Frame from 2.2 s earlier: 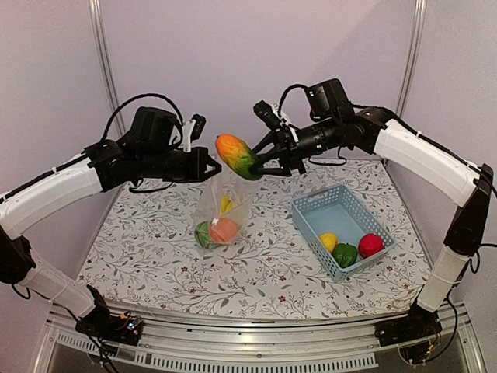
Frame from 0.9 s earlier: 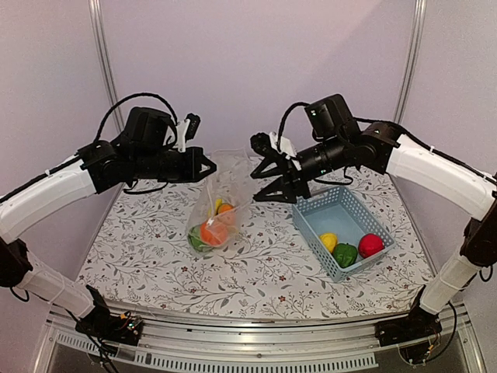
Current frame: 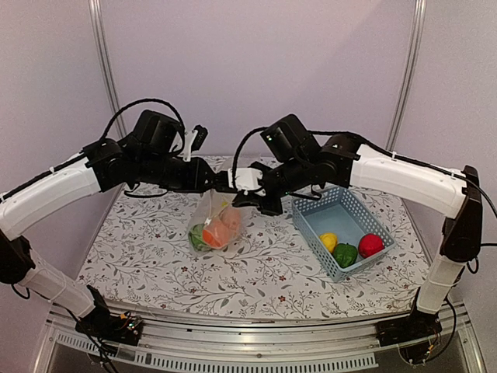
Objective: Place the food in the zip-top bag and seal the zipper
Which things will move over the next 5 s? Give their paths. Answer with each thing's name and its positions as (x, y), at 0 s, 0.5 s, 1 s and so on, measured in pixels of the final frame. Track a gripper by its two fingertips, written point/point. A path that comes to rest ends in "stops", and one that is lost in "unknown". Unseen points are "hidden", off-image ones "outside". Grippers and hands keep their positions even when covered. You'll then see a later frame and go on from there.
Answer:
clear zip-top bag: (217, 214) (229, 214) (243, 211) stops
orange-green mango: (230, 221) (240, 227) (250, 233) stops
yellow pear: (328, 242) (328, 242) (328, 242) (328, 242) (328, 242) (328, 242) (327, 242) (326, 222) (322, 171) (288, 150) (264, 165)
orange fruit: (216, 235) (223, 238) (234, 243) stops
small green watermelon: (201, 238) (212, 248) (224, 259) stops
yellow banana: (222, 216) (227, 225) (234, 232) stops
robot's left gripper: (214, 183)/(220, 183) (219, 173)/(219, 173) (227, 181)/(228, 181) (227, 177)/(227, 177) (228, 177)/(228, 177) stops
robot's right gripper: (234, 206)/(234, 205) (234, 199)/(233, 196) (245, 196)/(244, 177) (316, 187)/(319, 167) (331, 223)/(337, 206) (329, 239)/(337, 224) (327, 248)/(334, 235) (328, 232)/(335, 221) (328, 176)/(336, 162) (294, 163)/(297, 141) (269, 177)/(270, 157)

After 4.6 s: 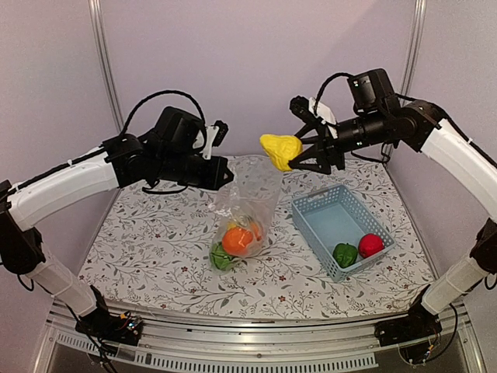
yellow pear: (281, 151) (261, 167) (253, 190) (252, 209) (252, 209) (253, 209) (253, 210) (254, 211) stops
robot's right gripper: (291, 164)/(293, 142) (268, 179)/(269, 159) (262, 183)/(265, 160) (265, 177)/(270, 152) (291, 173)/(297, 146) (326, 187)/(336, 166) (344, 218)/(356, 203) (350, 245)/(357, 230) (345, 256)/(351, 241) (344, 259)/(349, 248) (344, 244)/(348, 237)

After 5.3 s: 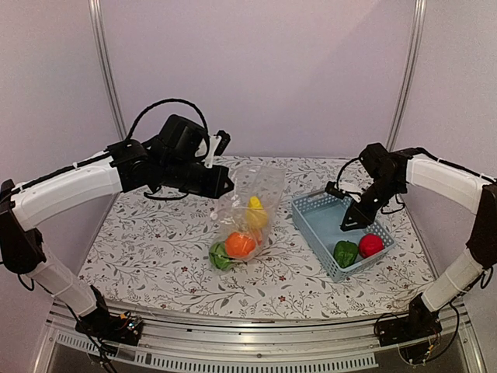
orange-green mango: (252, 239) (252, 239) (252, 239) (252, 239) (252, 240) (252, 240) (251, 240) (249, 238) (246, 231) stops
green bell pepper: (346, 253) (345, 253) (342, 240) (334, 209) (309, 172) (279, 172) (268, 193) (259, 217) stops
orange fruit: (240, 245) (240, 245) (240, 245) (240, 245) (241, 247) (241, 247) (241, 247) (238, 245) (236, 236) stops
small green watermelon: (223, 256) (223, 256) (223, 256) (223, 256) (223, 256) (223, 256) (222, 255) (219, 252) (218, 243) stops
yellow banana: (237, 237) (237, 237) (237, 237) (237, 237) (238, 239) (238, 239) (237, 239) (236, 236) (235, 227) stops
robot's left gripper: (232, 188)/(232, 188) (232, 188)/(232, 188) (233, 188)/(233, 188) (233, 188)/(233, 188) (234, 190)/(234, 190) (234, 190)/(234, 190) (234, 190)/(234, 190) (238, 180)/(238, 180) (243, 180)/(243, 180) stops
robot's right gripper: (343, 229)/(346, 222) (346, 255)/(353, 241) (343, 256)/(349, 245) (336, 208)/(342, 197) (316, 171)/(318, 156) (286, 171)/(287, 154) (275, 180)/(277, 160) (273, 177)/(277, 149) (326, 152)/(340, 129) (344, 189)/(358, 169) (351, 210)/(365, 192)

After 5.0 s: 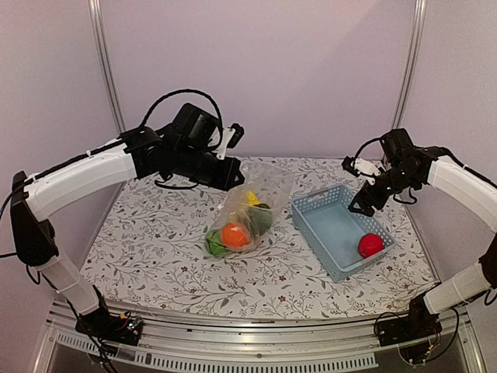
clear zip-top bag: (251, 208) (251, 208) (252, 210) (252, 211) (253, 211) (252, 209) (252, 209) (250, 211) (248, 212) (246, 215) (241, 215)
red apple: (370, 246) (370, 246) (370, 247) (369, 245) (360, 230) (325, 174) (285, 180) (272, 200) (269, 204) (268, 204) (265, 201)
robot's right gripper: (351, 209)/(364, 190) (359, 232)/(372, 214) (364, 248)/(377, 229) (364, 252)/(376, 235) (354, 227)/(364, 215) (326, 171)/(330, 160) (287, 186)/(286, 168) (271, 189)/(274, 165) (281, 220)/(278, 198) (268, 231)/(266, 212) (259, 210)/(259, 209)

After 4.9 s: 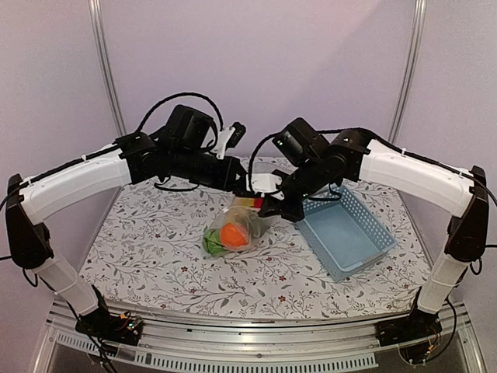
clear zip-top bag: (243, 216) (237, 212) (239, 215) (239, 216) (239, 215) (238, 216) (235, 225) (247, 240) stops
orange-green mango: (243, 231) (238, 242) (243, 247) (246, 249) (246, 249) (246, 249) (238, 268) (240, 287) stops
yellow pear: (245, 207) (246, 207) (248, 211) (249, 212) (249, 212) (250, 212) (248, 231) (251, 251) (253, 255) (253, 257) (250, 258)
green bell pepper: (257, 222) (252, 222) (252, 227) (251, 229) (250, 229) (249, 229) (244, 243) (250, 262) (248, 264) (247, 264) (244, 264)
red apple: (266, 202) (264, 197) (264, 198) (265, 199) (262, 198) (264, 200) (262, 215) (271, 236) (272, 241) (271, 244) (271, 247)
orange fruit: (234, 235) (221, 237) (220, 238) (218, 238) (217, 239) (216, 237) (208, 247) (214, 256) (216, 254) (218, 253) (220, 250)
small green watermelon: (216, 242) (212, 249) (215, 257) (216, 260) (216, 261) (215, 258) (197, 274) (197, 283) (196, 280) (195, 279) (194, 276)
yellow banana: (232, 228) (232, 243) (236, 249) (236, 253) (237, 253) (235, 253) (223, 271) (225, 285) (223, 285) (220, 285) (217, 282)
robot's left gripper: (248, 181)/(251, 181) (192, 171)/(201, 178) (219, 207)/(230, 222) (206, 185)/(216, 193) (213, 186)/(221, 193) (216, 188)/(216, 189) (227, 178)/(227, 178) (243, 190)/(243, 191) (246, 192)/(246, 192) (243, 193)/(244, 194) (242, 195)/(242, 195)
robot's right gripper: (261, 215)/(261, 214) (256, 197)/(256, 196) (253, 189)/(253, 189) (252, 190)/(252, 190) (248, 190)/(248, 189) (248, 194)/(248, 184) (254, 179)/(253, 156) (253, 181)/(249, 158) (243, 191)/(239, 175) (243, 189)/(241, 181) (240, 190)/(239, 186)

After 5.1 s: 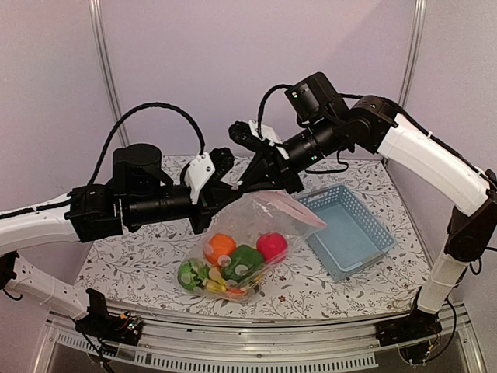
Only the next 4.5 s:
clear zip-top bag: (248, 242) (252, 241) (247, 241) (236, 242) (232, 241) (231, 241) (230, 240) (232, 225) (234, 185) (238, 230)
orange-green mango: (237, 288) (235, 285) (232, 286) (231, 289) (230, 289) (230, 289) (229, 289) (235, 277) (238, 202) (250, 205)
yellow pear: (249, 258) (246, 263) (243, 263) (243, 268) (241, 269) (241, 270) (241, 270) (248, 256) (249, 199) (262, 218)
green bell pepper: (243, 263) (237, 262) (234, 263) (229, 263) (225, 263) (225, 263) (224, 263) (231, 247) (236, 198) (242, 228)
red apple: (272, 248) (273, 255) (270, 253) (264, 250) (259, 249) (257, 246) (256, 246) (261, 230) (259, 189) (262, 241)
orange fruit: (220, 249) (225, 243) (221, 244) (213, 248) (209, 250) (207, 252) (207, 252) (213, 239) (219, 186) (217, 218)
small green watermelon: (193, 274) (198, 260) (195, 263) (192, 271) (190, 276) (189, 279) (189, 279) (195, 267) (210, 192) (219, 197)
yellow banana: (215, 281) (210, 271) (208, 273) (205, 278) (203, 279) (203, 281) (203, 281) (212, 268) (224, 199) (241, 196)
robot's left gripper: (241, 193)/(242, 195) (241, 190)/(241, 191) (228, 190)/(229, 190) (214, 190)/(214, 191) (202, 191)/(202, 192) (201, 193)/(201, 193) (200, 192)/(200, 192) (198, 176)/(198, 176) (199, 151)/(203, 156) (162, 157)/(183, 172)
robot's right gripper: (240, 189)/(240, 187) (241, 189)/(240, 186) (241, 191)/(241, 188) (256, 203)/(256, 201) (273, 213)/(273, 211) (290, 218)/(290, 216) (299, 221)/(299, 220) (298, 199)/(298, 197) (289, 174)/(291, 170) (311, 184)/(315, 160)

